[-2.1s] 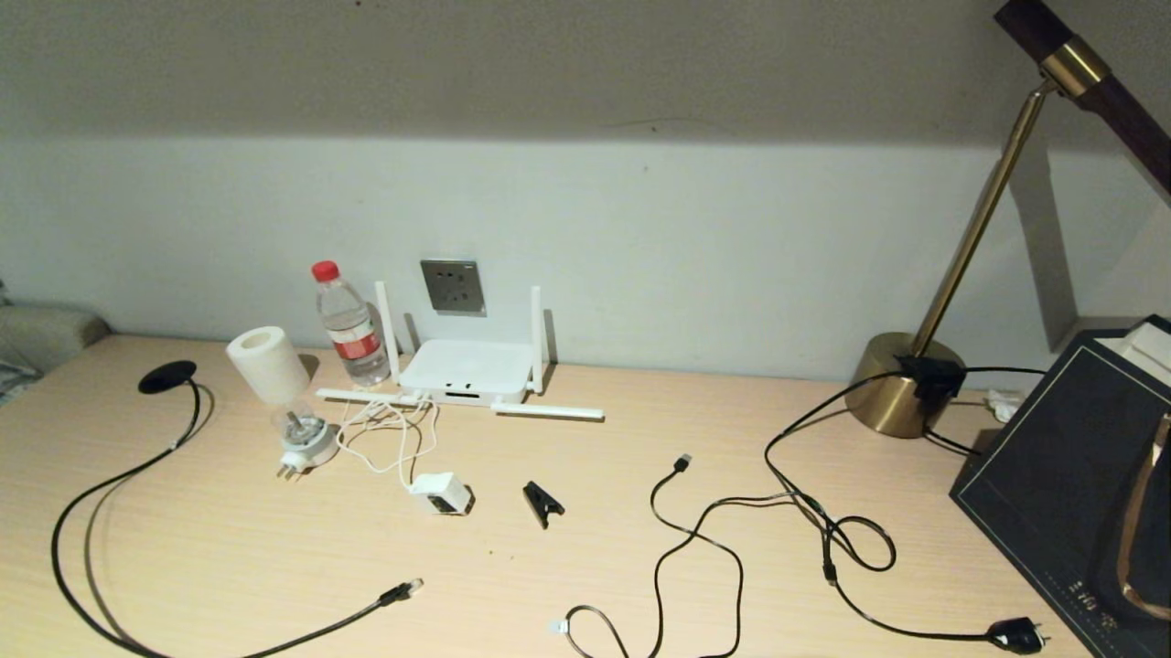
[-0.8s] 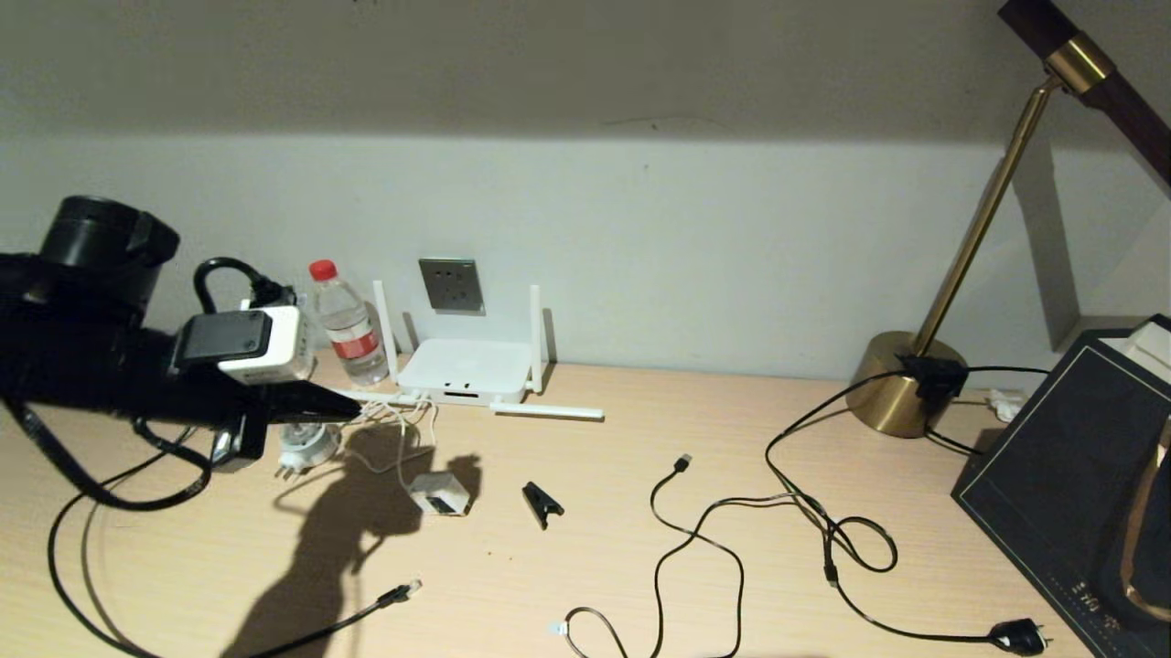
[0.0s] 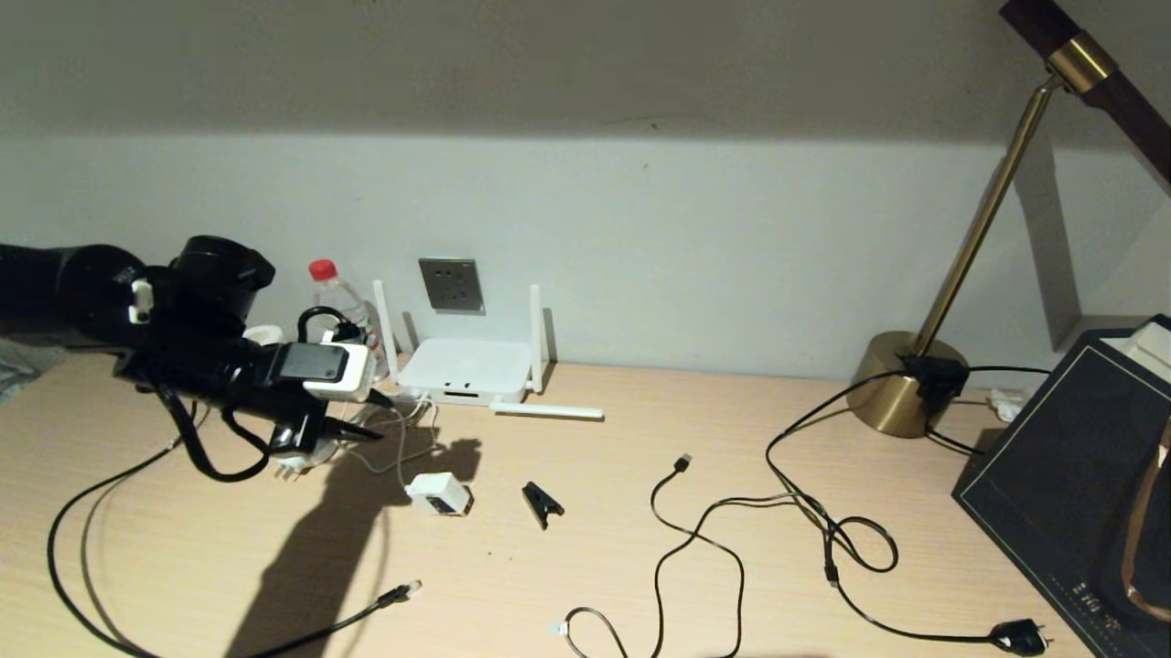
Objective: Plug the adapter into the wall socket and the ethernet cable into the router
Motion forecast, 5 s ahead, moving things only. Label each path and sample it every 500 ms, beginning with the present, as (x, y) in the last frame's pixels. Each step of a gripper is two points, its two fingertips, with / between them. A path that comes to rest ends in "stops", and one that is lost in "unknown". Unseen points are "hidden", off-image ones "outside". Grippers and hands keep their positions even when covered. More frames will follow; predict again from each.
white power adapter: (441, 493) (441, 493) (441, 493) (441, 493) (441, 493) (443, 482) (451, 436) (449, 389) (407, 344) (386, 308) (420, 305)
left gripper: (386, 437)/(397, 406) (391, 466)/(414, 402) (418, 503)/(444, 431) (428, 526)/(453, 457) (437, 534)/(457, 472) (449, 518)/(460, 470) (460, 458)/(466, 423) (461, 400)/(461, 377) (425, 352)/(415, 335) (407, 312)/(387, 302) (438, 305)/(412, 298)

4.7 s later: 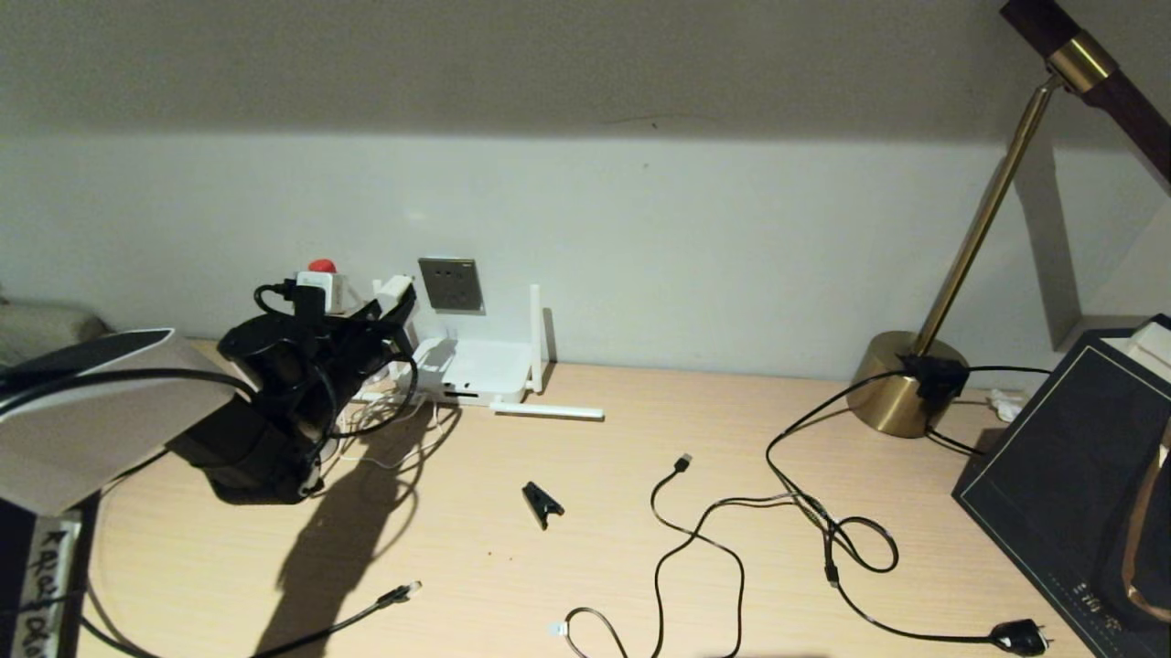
white power adapter: (395, 300) (439, 309) (432, 305) (432, 298) (432, 298) (430, 301) (425, 298) (423, 298) (425, 296) stops
left gripper: (415, 302)/(392, 294) (455, 307)/(428, 301) (448, 303)/(421, 298) (448, 297)/(421, 291) (448, 296)/(421, 290) (447, 300)/(419, 294) (442, 297)/(414, 291) (441, 296)/(413, 291) (443, 295)/(416, 289) stops

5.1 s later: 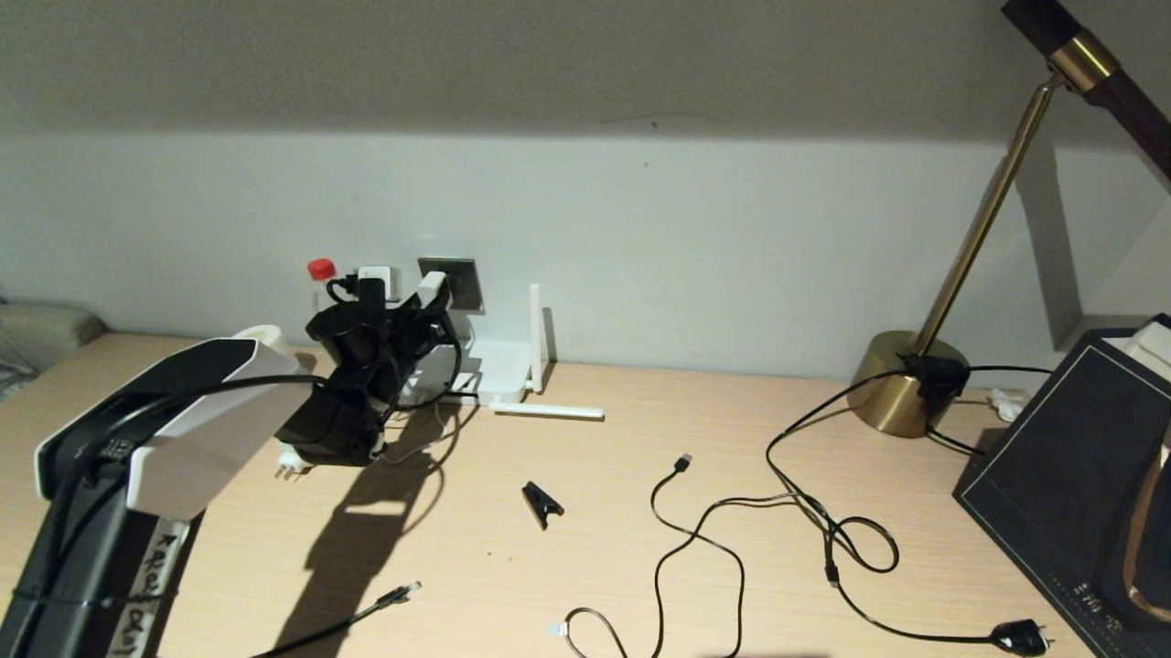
left gripper: (450, 291)/(423, 285) (451, 289)/(424, 284) (453, 289)/(425, 283) (455, 288)/(427, 283) (456, 287)/(429, 283) (458, 287)/(428, 284) (459, 288)/(421, 286) (463, 291)/(414, 289) (461, 295)/(404, 292) (444, 336)/(387, 312) (418, 402)/(368, 345)

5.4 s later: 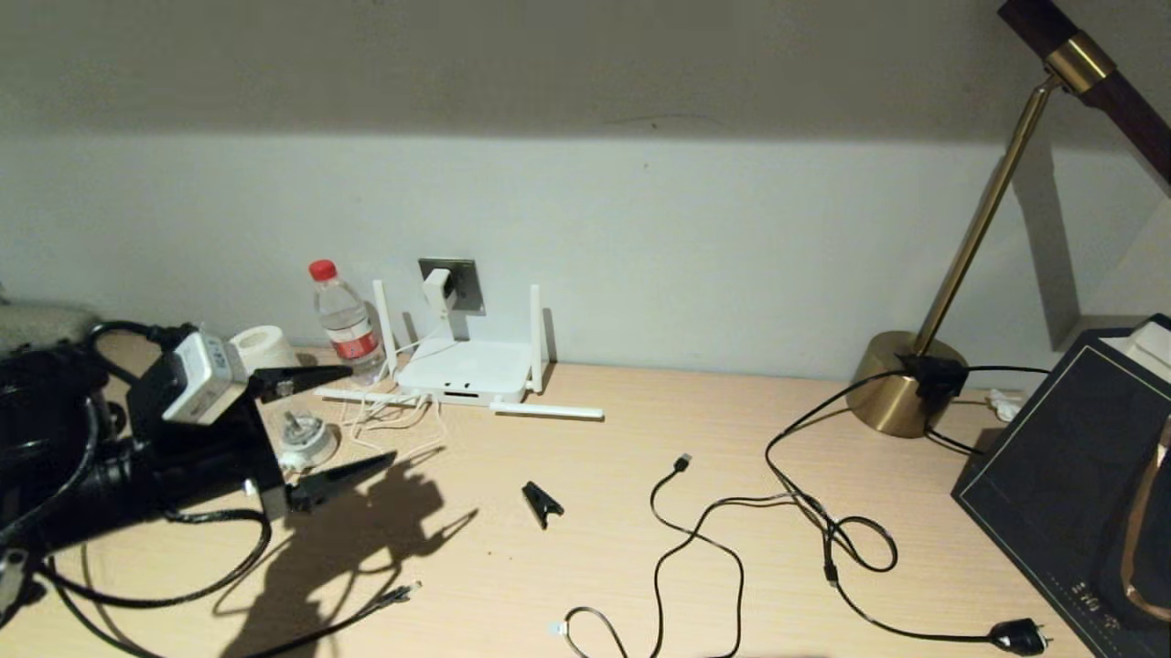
black ethernet cable: (168, 559) (168, 559) (168, 559) (168, 559) (168, 559) (168, 559) (168, 559) (168, 555) (177, 539) (200, 510) (283, 428)
left gripper: (397, 455)/(353, 371) (310, 621)/(344, 497) (322, 649)/(362, 535) (359, 643)/(386, 551) (384, 640)/(403, 564) (381, 639)/(399, 569) (383, 630)/(396, 575) (387, 611)/(395, 583) (398, 573)/(400, 564) (412, 516)/(413, 507) (451, 390)/(450, 379)

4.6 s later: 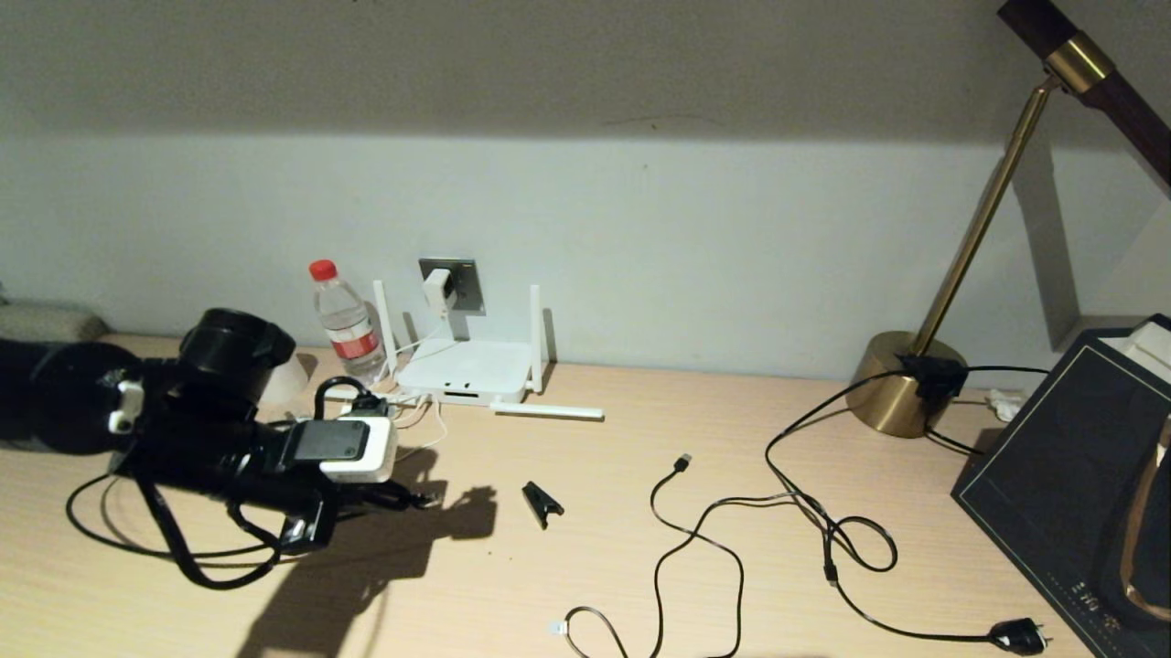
black ethernet cable: (205, 504) (299, 413) (345, 387) (392, 372) (426, 357) (432, 357) (433, 360) stops
left gripper: (415, 504)/(415, 495) (461, 369)/(459, 358) (518, 342)/(516, 331) (603, 325)/(600, 312) (646, 298)/(642, 283) (650, 298)/(647, 283) (649, 301)/(645, 288) stops
right gripper: outside outside outside (1096, 455)/(1096, 470) (908, 321)/(905, 348) (824, 286)/(828, 324) (757, 269)/(771, 316) (690, 252)/(714, 308) (680, 260)/(699, 307) (674, 270)/(688, 306) (668, 280)/(677, 305)

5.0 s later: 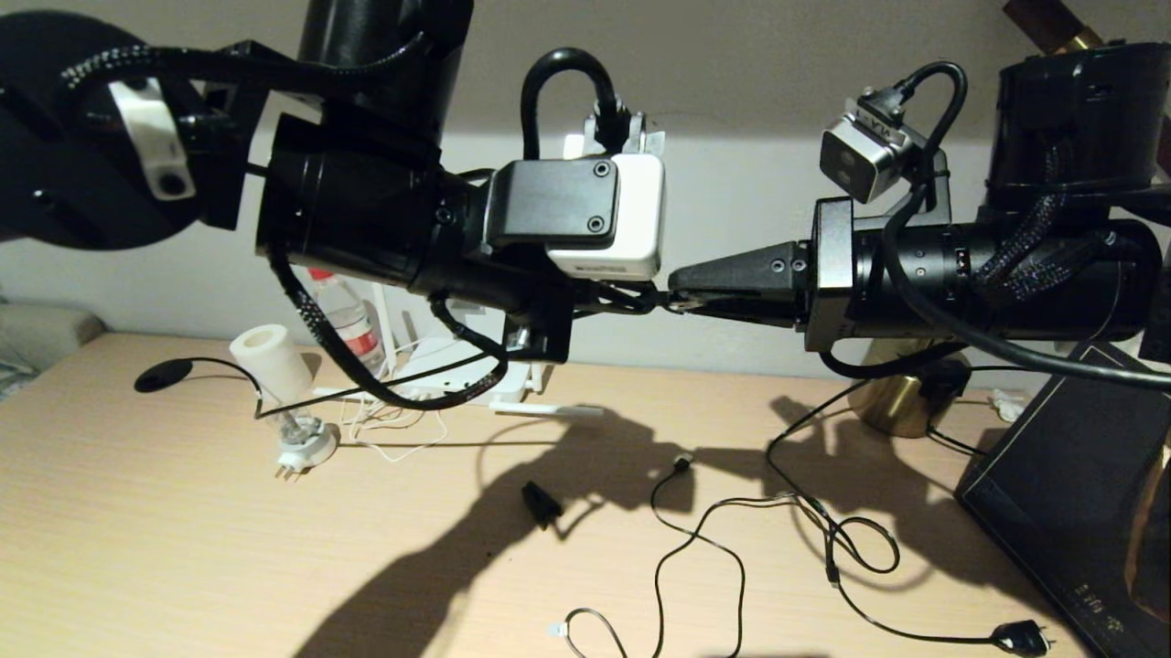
black ethernet cable: (439, 364) (440, 362) (441, 359) (441, 348) (448, 331) (454, 320) stops
left gripper: (657, 305)/(653, 292) (661, 304)/(659, 286) (665, 303)/(665, 269) (673, 303)/(675, 190) (687, 309)/(673, 134) (699, 309)/(673, 100) (703, 299)/(680, 104) (707, 293)/(685, 110) (709, 304)/(687, 120) (709, 295)/(692, 148) (708, 271)/(700, 189)
right gripper: (668, 280)/(677, 305) (673, 282)/(680, 304) (678, 281)/(683, 301) (686, 263)/(689, 284) (705, 233)/(710, 263) (719, 211)/(725, 248) stops

